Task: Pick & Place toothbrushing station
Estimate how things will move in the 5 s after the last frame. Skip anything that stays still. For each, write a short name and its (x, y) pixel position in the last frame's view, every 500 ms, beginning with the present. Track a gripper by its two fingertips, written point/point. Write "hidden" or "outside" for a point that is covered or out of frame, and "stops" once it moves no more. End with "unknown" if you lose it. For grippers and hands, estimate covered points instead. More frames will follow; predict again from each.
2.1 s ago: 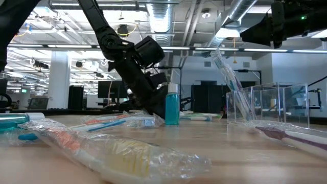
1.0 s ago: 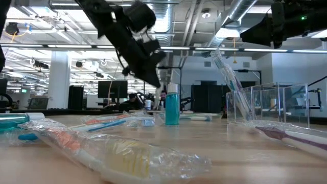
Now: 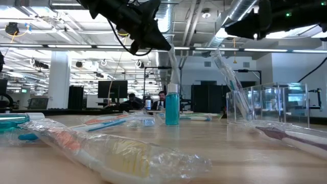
wrapped white and teal toothbrush: (174, 64) (175, 58) (175, 53) (176, 51) (178, 52) (178, 48) (179, 47) (180, 46) (181, 43) (182, 41) (188, 38)
robot's left gripper: (170, 49)/(170, 49) (171, 43)/(171, 43) (169, 34)/(169, 34) (169, 31)/(169, 31) (169, 27)/(169, 27) (168, 22)/(168, 22) (168, 21)/(168, 21) (170, 14)/(170, 14) (171, 12)/(171, 12) (170, 13)/(170, 13) (170, 15)/(170, 14)
robot's right gripper: (224, 30)/(226, 32) (208, 29)/(209, 29) (201, 20)/(203, 20) (198, 22)/(200, 21) (179, 31)/(181, 28) (177, 29)/(180, 24) (177, 32)/(179, 27) (177, 31)/(179, 27) (164, 37)/(167, 32) (168, 31)/(169, 28) (169, 30)/(169, 30)

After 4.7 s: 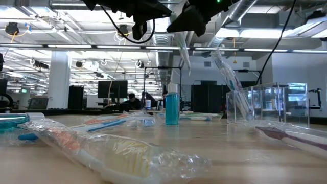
wrapped white and teal toothbrush: (182, 40) (193, 36) (203, 32) (223, 39) (238, 53) (242, 64) (242, 73) (241, 80) (241, 83) (239, 84) (236, 84)
robot's left gripper: (171, 13)/(171, 13) (169, 14)/(169, 10) (162, 13)/(163, 7) (162, 14)/(163, 8) (163, 16)/(163, 11) (156, 40)/(156, 36) (154, 43)/(155, 39) (155, 43)/(155, 38) (155, 42)/(155, 38) (155, 42)/(155, 38) (155, 49)/(156, 47)
robot's right gripper: (168, 30)/(169, 30) (172, 29)/(172, 29) (194, 9)/(194, 9) (216, 15)/(216, 16) (228, 32)/(228, 32) (231, 42)/(231, 42) (229, 54)/(230, 54) (227, 63)/(227, 63) (229, 65)/(230, 66) (225, 69)/(230, 71) (226, 52)/(232, 55)

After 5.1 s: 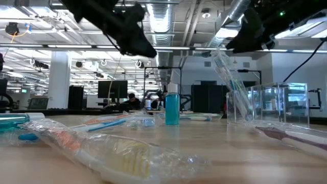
wrapped green toothbrush: (193, 114) (193, 114) (193, 114) (193, 114) (192, 114) (190, 112) (188, 110) (186, 93) (184, 73) (183, 66) (183, 67)
robot's left gripper: (155, 58)/(157, 56) (158, 94)/(160, 94) (162, 102)/(163, 102) (160, 103)/(162, 105) (163, 113)/(166, 115) (167, 115)/(167, 116) (165, 112)/(165, 112) (165, 66)/(165, 66) (161, 51)/(161, 51) (158, 50)/(158, 50) (156, 51)/(156, 51)
robot's right gripper: (226, 47)/(232, 51) (227, 44)/(231, 47) (227, 43)/(231, 46) (227, 43)/(231, 46) (227, 43)/(231, 46) (227, 44)/(231, 46) (227, 44)/(231, 46) (224, 41)/(227, 44) (207, 27)/(209, 30) (186, 34)/(189, 34) (170, 42)/(173, 42)

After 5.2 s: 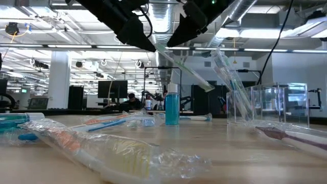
wrapped green toothbrush: (183, 67) (183, 67) (183, 68) (184, 52) (185, 35) (202, 29) (221, 34) (232, 48) (237, 67) (240, 79) (240, 81)
robot's left gripper: (155, 50)/(155, 50) (155, 50)/(155, 50) (155, 50)/(155, 50) (152, 50)/(152, 50) (139, 40)/(140, 39) stops
robot's right gripper: (168, 46)/(171, 47) (164, 56)/(167, 55) (164, 56)/(166, 56) (164, 54)/(164, 54) (166, 24)/(166, 24) (188, 3)/(188, 3) (214, 10)/(214, 10) (224, 31)/(224, 31) (228, 50)/(228, 50) (233, 63)/(233, 63) (236, 69)/(236, 69)

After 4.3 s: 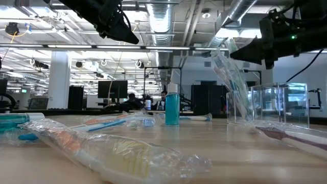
wrapped green toothbrush: (240, 78) (240, 80) (240, 82) (240, 84) (237, 84) stops
robot's left gripper: (138, 42)/(138, 42) (139, 42)/(139, 42) (138, 44)/(139, 44) (134, 58)/(134, 58) (122, 73)/(123, 71) (111, 88)/(113, 82) (141, 77)/(143, 72) (162, 85)/(165, 82) (162, 106)/(167, 103) (169, 119)/(178, 118) (174, 114)/(180, 112)
robot's right gripper: (230, 56)/(230, 56) (235, 67)/(235, 67) (235, 70)/(236, 70) (234, 66)/(235, 68) (229, 54)/(231, 57) (225, 43)/(228, 46) stops

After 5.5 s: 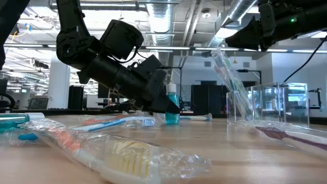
small blue mouthwash bottle: (172, 105) (170, 73) (170, 51) (171, 42) stops
robot's left gripper: (176, 112)/(178, 112) (172, 96)/(174, 95) (175, 57)/(177, 55) (178, 50)/(179, 47) (178, 50)/(180, 47) (178, 50)/(179, 48) stops
robot's right gripper: (225, 41)/(227, 44) (225, 22)/(224, 28) (209, 7)/(208, 14) (189, 12)/(187, 20) (178, 13)/(176, 25) (168, 15)/(168, 26) (168, 17)/(168, 26) (168, 16)/(168, 25) (169, 15)/(168, 24) (156, 25)/(157, 32) (159, 23)/(159, 29)

